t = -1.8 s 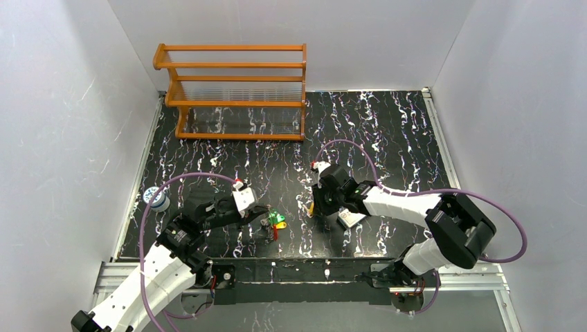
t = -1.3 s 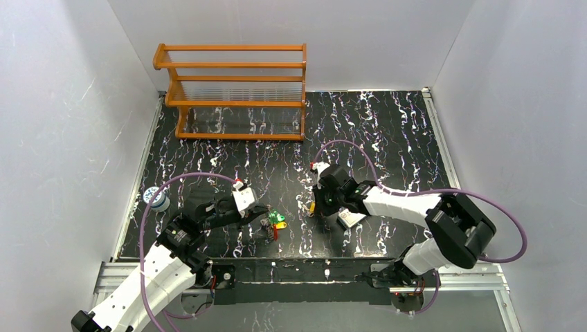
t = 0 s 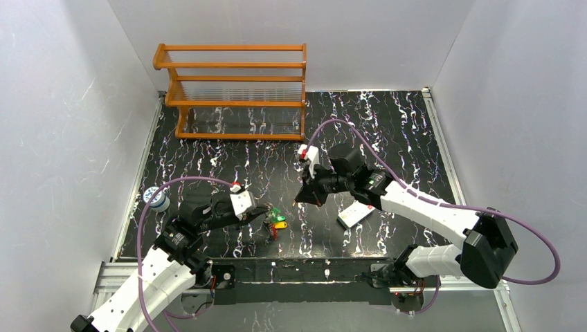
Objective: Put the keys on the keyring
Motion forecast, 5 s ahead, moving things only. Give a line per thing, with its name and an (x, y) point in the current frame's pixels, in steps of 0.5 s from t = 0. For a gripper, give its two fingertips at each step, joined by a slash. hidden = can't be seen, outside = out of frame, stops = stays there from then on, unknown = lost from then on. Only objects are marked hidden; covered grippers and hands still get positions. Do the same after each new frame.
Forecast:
orange-headed key: (296, 202) (284, 208) (274, 213) (274, 211) (274, 210) (274, 212) (274, 215) stops
robot's right gripper: (295, 199)/(295, 199) (282, 209)/(282, 209) (275, 212)/(275, 212) (275, 207)/(275, 207) (275, 206)/(275, 206) (275, 206)/(275, 206) (276, 205)/(276, 205) (279, 211)/(284, 195) (281, 216)/(282, 199) (274, 215)/(275, 207) (272, 212)/(272, 211)

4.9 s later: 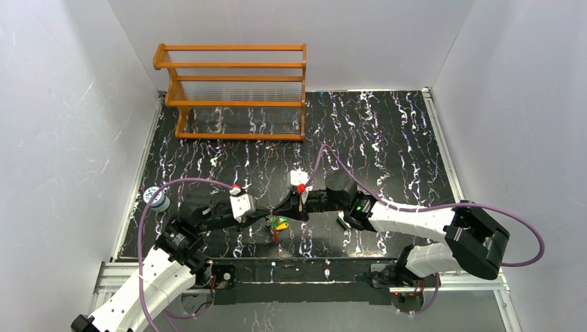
robot's right gripper: (273, 213)/(273, 211) (274, 210)/(274, 210) (276, 208)/(276, 208) (276, 215)/(276, 215) (274, 216)/(274, 216) (274, 216)/(274, 215) (273, 211)/(274, 196) (271, 214)/(271, 205) (273, 215)/(273, 213) (273, 217)/(274, 212) (270, 216)/(270, 207)

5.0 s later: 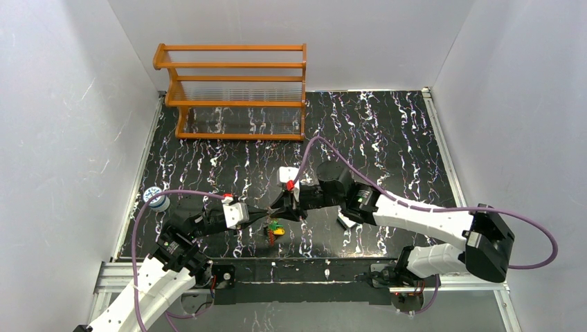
robot's right gripper: (270, 216)/(270, 208) (269, 214)/(269, 214) (274, 213)/(274, 213) (277, 214)/(277, 214) (276, 215)/(276, 215) (275, 217)/(275, 217) (273, 218)/(273, 216) (278, 220)/(279, 200) (268, 215)/(268, 204) (267, 211)/(267, 211) (271, 209)/(271, 209)

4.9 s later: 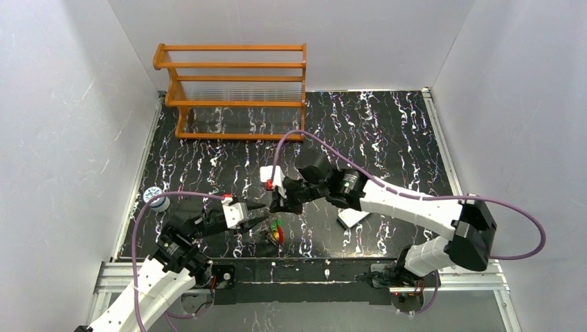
robot's right gripper: (270, 210)/(270, 210) (275, 212)/(275, 212) (274, 216)/(274, 216) (272, 216)/(272, 216) (272, 223)/(272, 208) (266, 213)/(266, 199) (263, 209)/(263, 209) (268, 210)/(268, 210) (269, 214)/(269, 214) stops

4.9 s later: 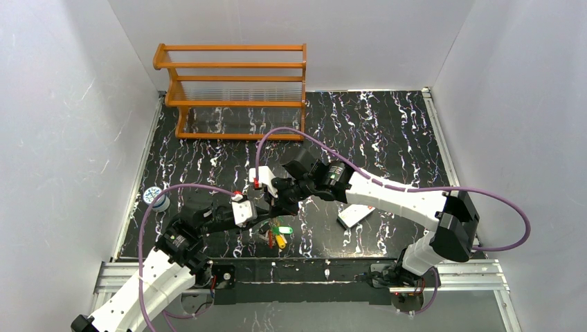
robot's right gripper: (269, 216)/(269, 216) (268, 217)/(269, 204) (269, 211)/(271, 199) (269, 209)/(269, 205) (270, 208)/(270, 208) (271, 208)/(271, 205) (270, 218)/(271, 204) (271, 214)/(272, 209) (272, 210)/(272, 210) (272, 211)/(272, 211) (274, 215)/(275, 206)

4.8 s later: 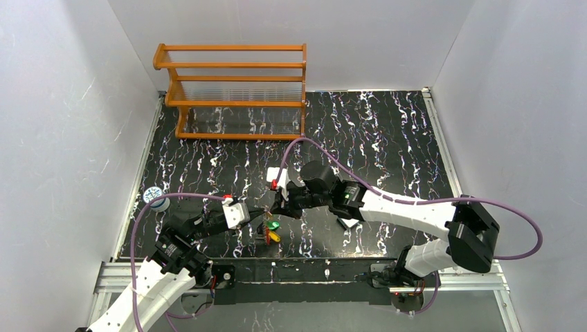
robot's right gripper: (270, 211)/(271, 210) (274, 212)/(275, 201) (268, 212)/(268, 206) (268, 210)/(268, 210) (270, 209)/(270, 209) (275, 212)/(275, 212) (273, 215)/(273, 215) (273, 215)/(273, 215) (273, 218)/(274, 205) (278, 217)/(279, 200) (270, 217)/(270, 205)

